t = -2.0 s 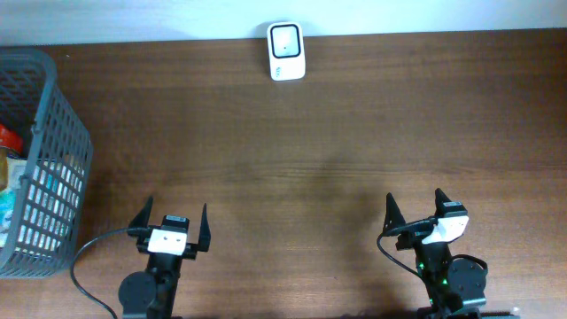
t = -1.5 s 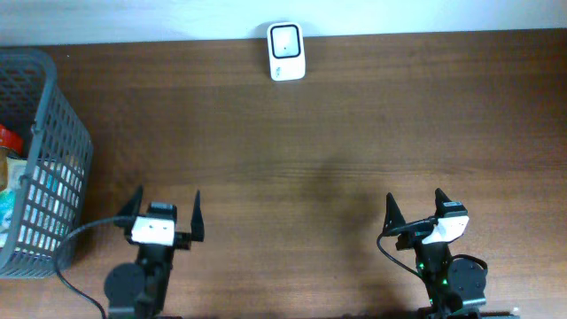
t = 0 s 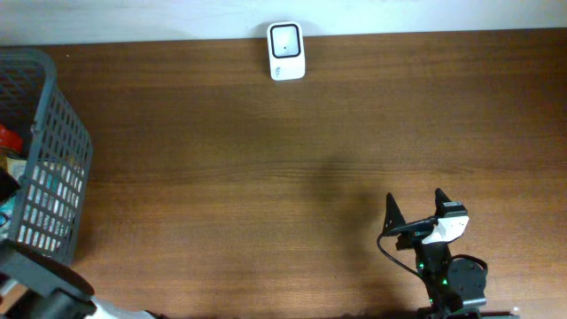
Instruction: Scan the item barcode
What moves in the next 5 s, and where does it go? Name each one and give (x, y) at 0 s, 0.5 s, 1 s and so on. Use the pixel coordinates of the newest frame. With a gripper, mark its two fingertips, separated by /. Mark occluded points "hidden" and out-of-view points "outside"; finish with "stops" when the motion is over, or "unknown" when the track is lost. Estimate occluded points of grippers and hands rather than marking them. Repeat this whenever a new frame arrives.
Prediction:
small teal tissue pack: (5, 209) (4, 200) (152, 122) (266, 148) (290, 161) (296, 164) stops
robot's left gripper: outside/(7, 187) (7, 203)/(7, 203) (109, 80)/(109, 80) (282, 150)/(282, 150) (288, 154)/(298, 154) (196, 79)/(228, 73) outside outside outside outside/(19, 170) (25, 196)/(60, 180)

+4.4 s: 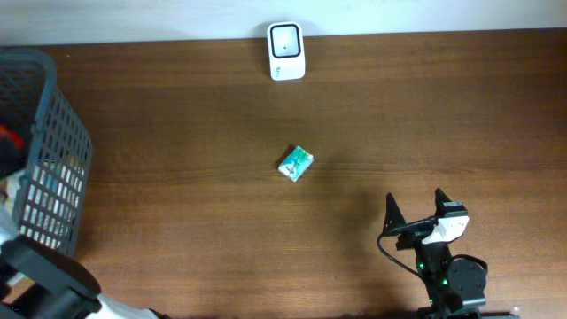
white tube with gold cap: (20, 199) (20, 199) hidden (45, 164) (162, 126) (249, 174) (255, 184) stops
pale yellow snack pouch: (37, 204) (38, 203) (40, 202) (35, 204) (35, 204) (35, 204) (35, 204) (35, 204) (35, 204) (26, 192) (3, 163)
robot's left gripper: outside/(10, 161) (19, 193)/(55, 176) (53, 197)/(73, 188) outside (139, 86)/(139, 86) (251, 167)/(251, 167) (180, 70)/(225, 70) outside outside/(33, 161) (25, 192)/(47, 176) outside

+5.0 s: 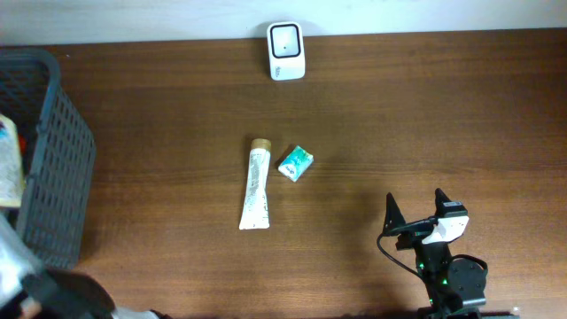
pale yellow snack pouch: (2, 161) (126, 163) (213, 185) (232, 195) (232, 195) (232, 195) (232, 195) (232, 195) (232, 195) (232, 195) (237, 197)
orange spaghetti pack: (2, 184) (2, 184) (2, 184) (2, 184) (2, 184) (2, 184) (1, 178) (1, 163) (0, 145) (97, 132) (177, 138)
robot's left gripper: outside (182, 105)/(182, 105) (236, 162)/(257, 160) (136, 50)/(184, 38) outside outside/(4, 157) outside/(20, 176) (3, 189)/(4, 189) outside (36, 42)/(37, 42) (178, 147)/(179, 147)

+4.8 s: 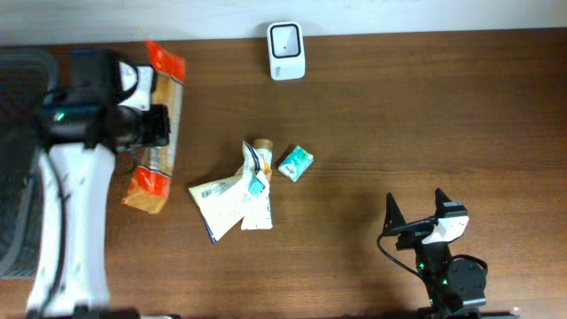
white tube with gold cap: (259, 184) (264, 186) (267, 187) (276, 188) stops
pale yellow snack pouch: (232, 195) (242, 199) (246, 201) (260, 203) (269, 218) (269, 218) (269, 218) (269, 218) (269, 218) (266, 217) (325, 184)
orange spaghetti pack: (157, 127) (201, 151) (211, 174) (214, 183) (230, 183) stops
robot's left gripper: (157, 125)/(158, 125) (202, 163)/(203, 163) (193, 162)/(193, 162) (216, 184)/(216, 183) (185, 134)/(214, 132) (57, 121)/(114, 107) stops
robot's right gripper: (390, 194)/(434, 189) (390, 194)/(434, 189) (390, 194)/(434, 189) (390, 194)/(434, 189) (390, 194)/(434, 189) (390, 194)/(434, 189) (390, 194)/(434, 189) (369, 198)/(407, 182) (280, 184)/(308, 170) (268, 195)/(288, 187) (317, 146)/(317, 146)

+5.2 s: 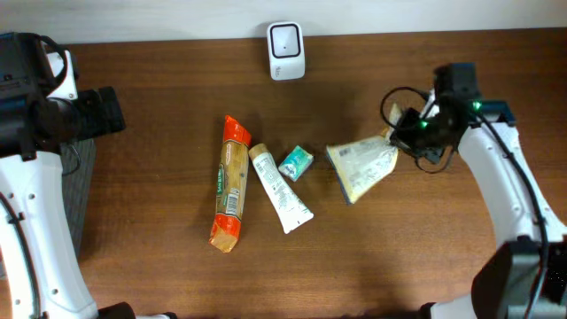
pale yellow snack pouch: (365, 162) (366, 186) (368, 189) (369, 173) (366, 176) (356, 180) (355, 163) (349, 163) (350, 167) stops
robot's right gripper: (393, 142)/(393, 142) (375, 155)/(411, 152) (380, 170)/(393, 166) (385, 152)/(393, 158) (388, 150)/(416, 143) (375, 179)/(375, 179) (378, 138)/(378, 138) (369, 144)/(407, 150) (360, 168)/(391, 172) (384, 169)/(397, 174) (378, 145)/(407, 150)

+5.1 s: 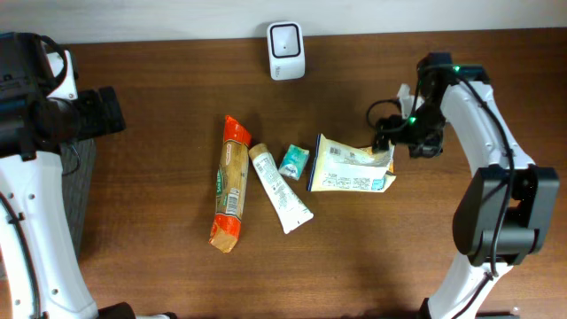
pale yellow snack pouch: (352, 167) (353, 168) (338, 143) (342, 100) (306, 2) (306, 5) (321, 19) (397, 89) (459, 147) (466, 155) (466, 155)
robot's right gripper: (373, 151)/(407, 154) (370, 171)/(371, 171) (359, 120)/(359, 120) (370, 124)/(370, 124) outside (300, 4)/(301, 4) (303, 6)/(303, 6) (414, 64)/(415, 64) (488, 149)/(500, 163) (406, 105)/(442, 116) (283, 187)/(304, 177)

